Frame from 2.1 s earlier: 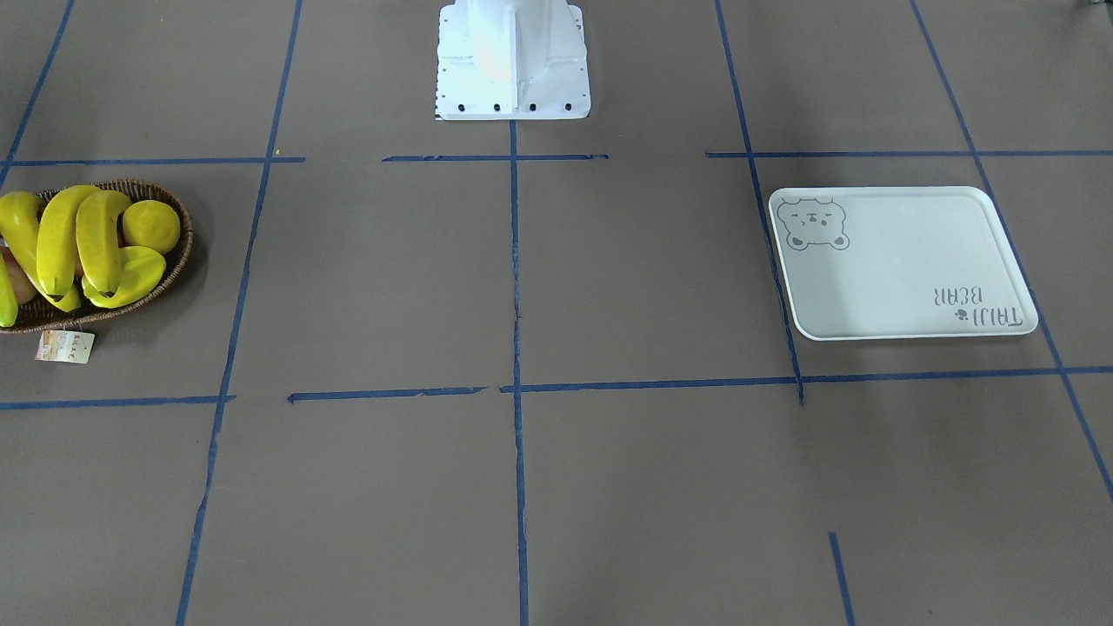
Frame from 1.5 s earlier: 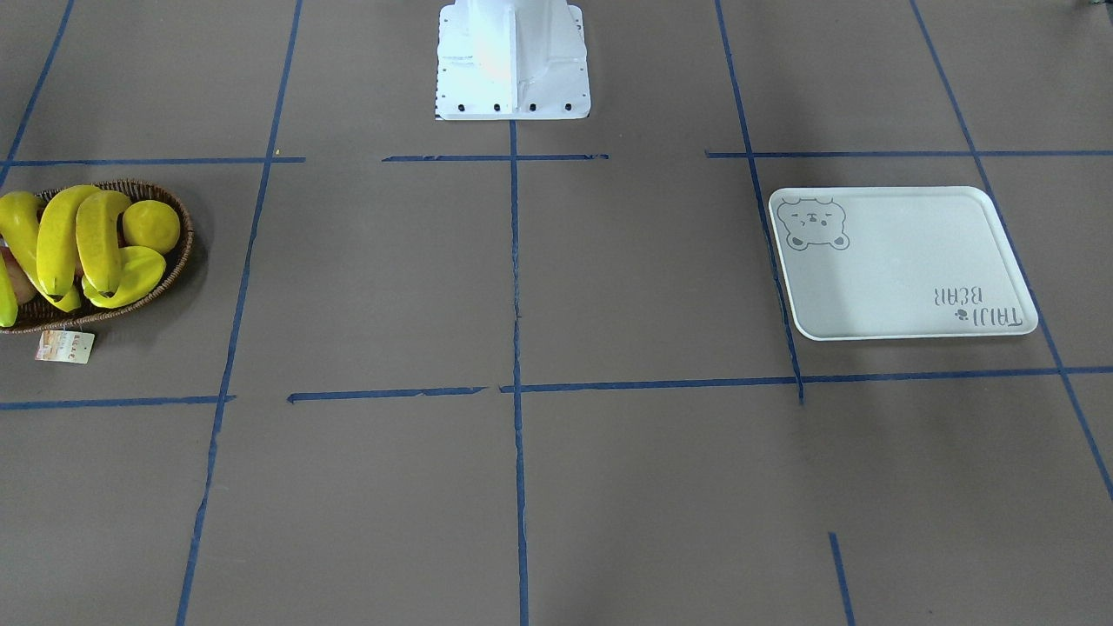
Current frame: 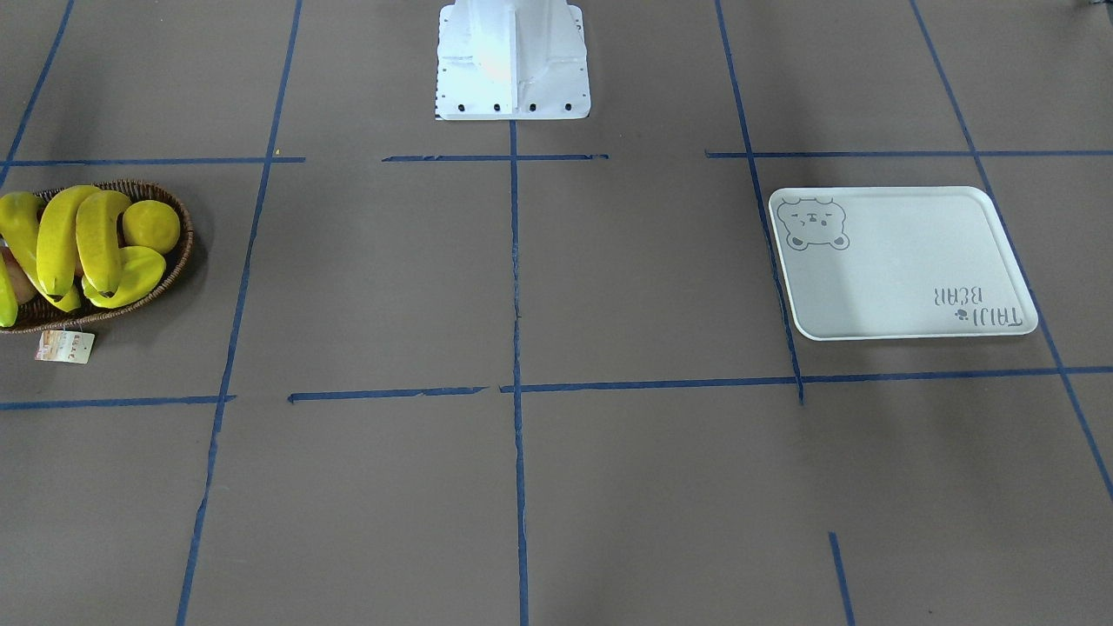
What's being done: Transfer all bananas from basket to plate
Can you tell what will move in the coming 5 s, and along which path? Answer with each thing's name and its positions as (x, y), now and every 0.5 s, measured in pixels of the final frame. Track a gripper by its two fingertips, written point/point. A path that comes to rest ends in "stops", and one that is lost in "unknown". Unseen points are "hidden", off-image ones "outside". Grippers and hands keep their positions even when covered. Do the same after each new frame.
bright yellow banana: (3, 289) (3, 289) (3, 291) (3, 294) (3, 296) hidden hidden hidden (313, 254) (368, 238) (436, 226)
robot's left gripper: outside outside outside outside outside outside outside outside (1056, 276)/(998, 252) (919, 279)/(869, 261) (773, 263)/(723, 249)
robot's right gripper: outside (2, 228)/outside outside outside outside outside outside (101, 227)/(75, 243) (276, 225)/(253, 239) (383, 209)/(361, 223) (468, 188)/(447, 202)

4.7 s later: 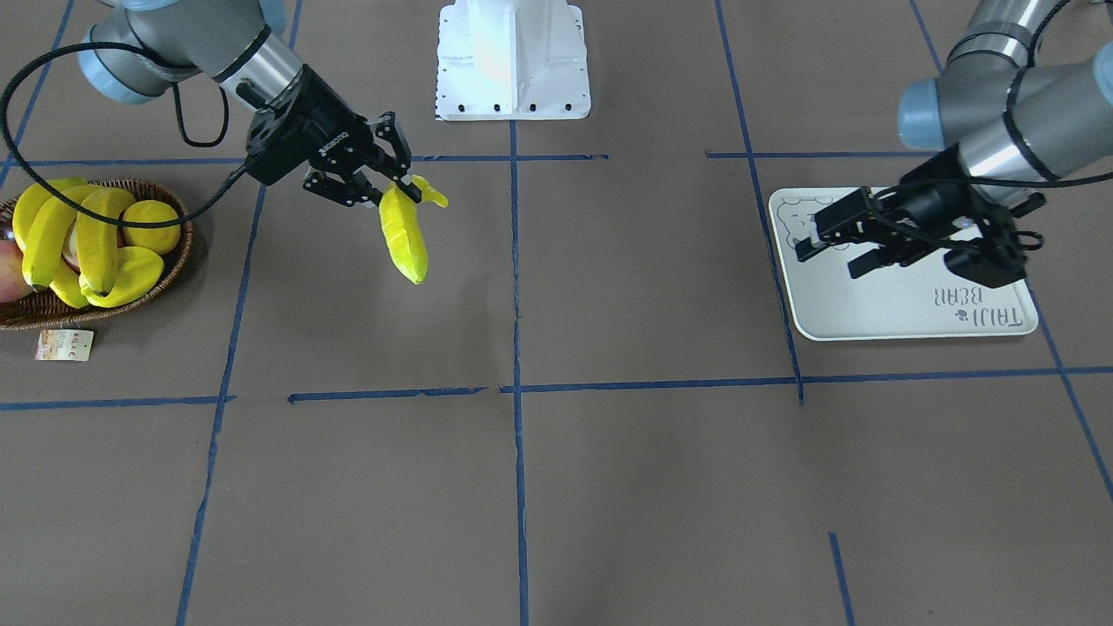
bright yellow banana: (405, 228) (461, 224) (516, 219) (551, 217) (559, 217) (560, 217) (564, 218) (575, 220) (664, 222) (775, 223) (887, 224)
robot's left gripper: (841, 271)/(793, 255) (726, 258)/(674, 246) (642, 240)/(588, 228) (596, 227)/(541, 214) (574, 218)/(525, 205) (563, 220)/(531, 212) (564, 228)/(543, 223) (571, 233)/(551, 229) (665, 256)/(648, 256) (787, 246)/(770, 253) (888, 240)/(874, 253)
robot's right gripper: (422, 198)/(401, 212) (499, 184)/(479, 199) (549, 191)/(528, 205) (572, 185)/(551, 199) (577, 182)/(556, 197) (578, 180)/(557, 195) (582, 175)/(551, 197) (585, 157)/(532, 194) (515, 186)/(460, 215) (398, 223)/(335, 241) (248, 228)/(179, 248)

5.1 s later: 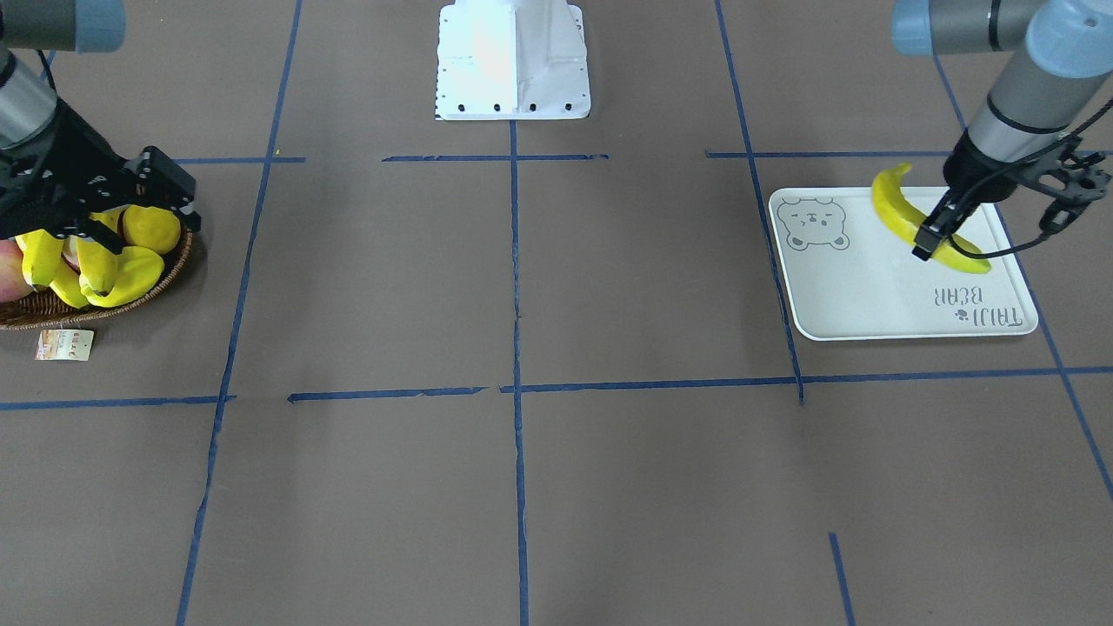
bright yellow banana: (918, 224) (959, 243) (999, 262) (1002, 270) (994, 275) stops
robot's left gripper: (927, 242)/(914, 256) (1000, 269)/(988, 281) (1016, 279)/(1006, 290) (1018, 272)/(999, 291) (1014, 253)/(980, 268) (995, 247)/(958, 256) (977, 247)/(940, 256) stops
robot's right gripper: (205, 227)/(134, 248) (121, 220)/(47, 245) (116, 219)/(42, 244) (112, 217)/(38, 242) (74, 205)/outside (79, 198)/(3, 213) (130, 204)/(64, 212) (134, 206)/(81, 212) (131, 212)/(81, 217) (127, 216)/(94, 220) (119, 209)/(88, 213)

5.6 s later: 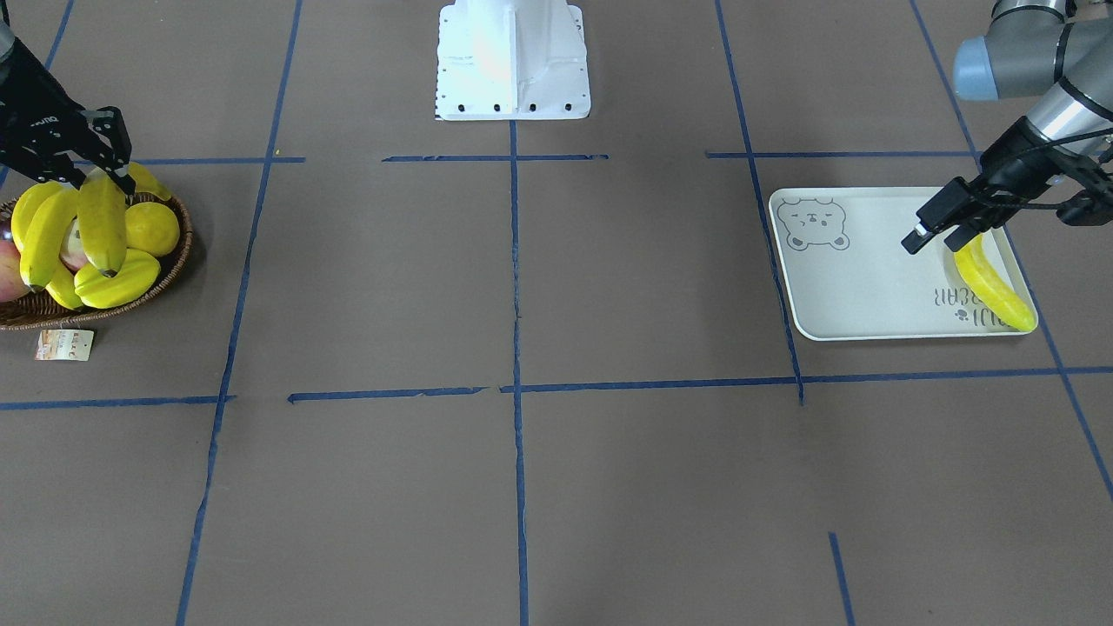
golden yellow banana: (104, 217) (252, 222) (399, 226) (513, 229) (569, 225) (583, 213) (585, 210) (591, 211) (600, 214) (609, 217) (703, 229)
robot's left gripper: (948, 248)/(908, 250) (884, 258)/(844, 253) (804, 247)/(765, 240) (691, 220)/(647, 202) (607, 216)/(559, 191) (600, 234)/(559, 216) (591, 233)/(556, 218) (582, 228)/(552, 215) (576, 226)/(558, 218) (592, 235)/(574, 229) (696, 271)/(679, 272)
robot's right gripper: (129, 190)/(99, 197) (257, 202)/(227, 213) (426, 201)/(398, 210) (532, 205)/(505, 215) (586, 202)/(561, 215) (597, 177)/(572, 192) (599, 175)/(574, 189) (598, 175)/(573, 190) (602, 170)/(565, 192) (598, 140)/(541, 177) (511, 158)/(452, 185)

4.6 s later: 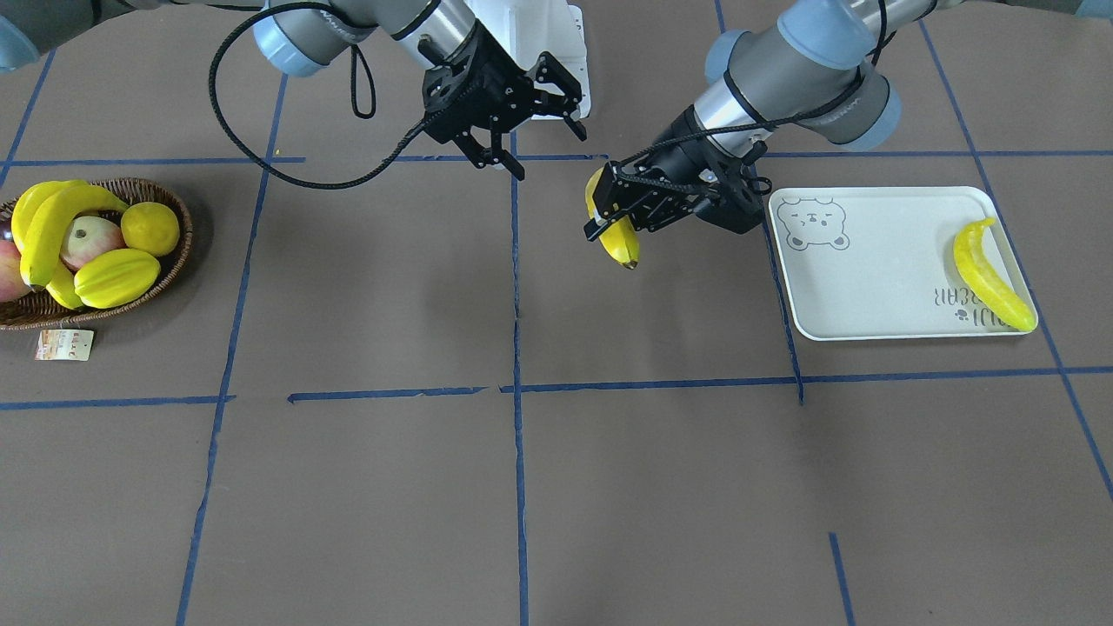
golden yellow banana: (610, 217) (722, 232) (833, 246) (945, 260) (950, 270) (948, 279) stops
robot's left gripper: (602, 240)/(584, 235) (724, 275)/(708, 278) (878, 281)/(867, 292) (963, 283)/(955, 296) (978, 290)/(968, 307) (988, 260)/(964, 285) (934, 247)/(902, 259) (906, 243)/(872, 253) (889, 244)/(854, 255) stops
robot's right gripper: (589, 137)/(532, 175) (496, 168)/(435, 192) (386, 201)/(318, 213) (321, 201)/(250, 214) (311, 200)/(239, 212) (234, 187)/(160, 200) (153, 164)/(79, 175) (113, 188)/(51, 193) (98, 203)/(41, 204) (104, 205)/(49, 206) (104, 207)/(52, 206)

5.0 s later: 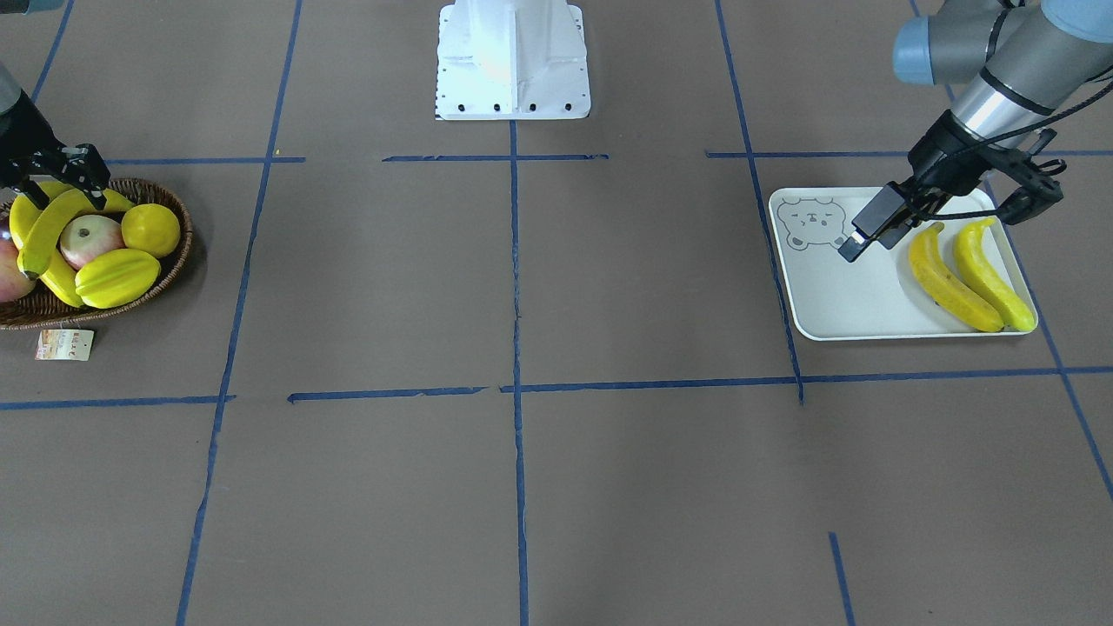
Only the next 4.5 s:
dark-tipped yellow banana: (54, 223) (62, 216) (65, 214) (73, 204) (68, 201) (63, 198) (34, 181) (105, 188) (189, 198) (273, 209)
robot's left gripper: (881, 247)/(846, 258) (881, 247)/(846, 259) (875, 247)/(840, 259) (864, 251)/(827, 263) (862, 252)/(826, 264) (862, 252)/(826, 264) (862, 251)/(825, 263) (857, 251)/(820, 263) (815, 254)/(778, 265) (749, 257)/(713, 271)
robot's right gripper: (104, 207)/(52, 206) (106, 209)/(63, 208) (97, 210)/(68, 209) (88, 198)/(61, 198) (82, 196)/(56, 196) (69, 192)/(43, 192) (32, 174)/(5, 174) outside (86, 203)/(56, 206) (271, 201)/(244, 206)

